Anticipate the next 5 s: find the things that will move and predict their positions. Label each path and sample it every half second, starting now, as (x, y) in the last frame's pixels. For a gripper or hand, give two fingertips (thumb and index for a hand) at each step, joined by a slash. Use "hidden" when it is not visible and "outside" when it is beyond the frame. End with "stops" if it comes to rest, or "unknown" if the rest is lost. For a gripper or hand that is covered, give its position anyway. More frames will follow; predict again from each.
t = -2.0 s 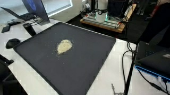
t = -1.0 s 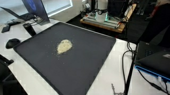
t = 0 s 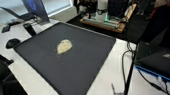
human hand: outside (160, 12)/(164, 13) (161, 14)/(165, 17) outside outside outside outside outside outside outside outside
gripper: (78, 14)/(89, 18) (70, 22)/(79, 28) (67, 29)/(75, 36) (66, 31)/(74, 38) (66, 33)/(74, 40) (67, 35)/(74, 41) (68, 33)/(74, 38) (67, 31)/(71, 34) (65, 30)/(68, 32) (62, 29)/(64, 30) (57, 31)/(60, 32)

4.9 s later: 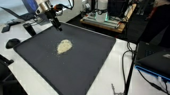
human hand: outside outside (156, 5)/(157, 13) (159, 6)/(163, 9) outside outside outside outside outside outside outside
gripper: (58, 30)/(61, 31) (51, 34)/(55, 34) (42, 39)/(50, 38) (44, 43)/(54, 40) (48, 46)/(59, 42) (51, 46)/(63, 44) (55, 44)/(66, 46) (58, 40)/(68, 45) (61, 35)/(70, 40) (64, 32)/(72, 37) (65, 33)/(71, 37)

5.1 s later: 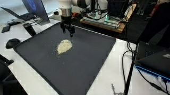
gripper: (65, 34)/(71, 37) (65, 35)/(72, 38) (66, 38)/(73, 40) (65, 37)/(72, 39) (63, 37)/(70, 39) (62, 39)/(71, 40) (62, 41)/(70, 42) (61, 43)/(69, 43) (61, 44)/(66, 45) (63, 45)/(64, 45) (63, 45)/(64, 45)

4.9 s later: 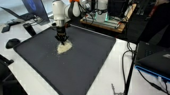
gripper: (63, 45)/(64, 45) (63, 45)/(64, 45) (61, 45)/(66, 45) (57, 42)/(66, 43) (58, 36)/(67, 37) (62, 31)/(71, 33) (64, 30)/(72, 34) (63, 33)/(70, 39) (63, 33)/(68, 41) (65, 34)/(68, 43) (63, 37)/(67, 47)

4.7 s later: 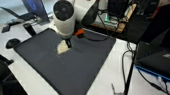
human hand: outside outside (163, 5)/(156, 14) (158, 4)/(152, 13) (152, 2)/(147, 10) (150, 1)/(146, 5) outside outside outside outside outside
gripper: (65, 36)/(68, 45) (61, 39)/(64, 48) (56, 40)/(60, 49) (54, 42)/(59, 49) (53, 43)/(58, 48) (50, 46)/(55, 48) (51, 47)/(57, 47) (53, 43)/(59, 43) (56, 40)/(63, 39) (58, 37)/(64, 36) (60, 34)/(66, 34)

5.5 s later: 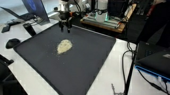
gripper: (63, 32)/(69, 33) (65, 31)/(71, 34) (70, 32)/(76, 35) (73, 32)/(77, 35) (68, 30)/(74, 32) (61, 26)/(69, 29) (62, 25)/(71, 27) (64, 31)/(73, 33) (63, 38)/(71, 40) (62, 40)/(69, 43) (63, 42)/(67, 47)

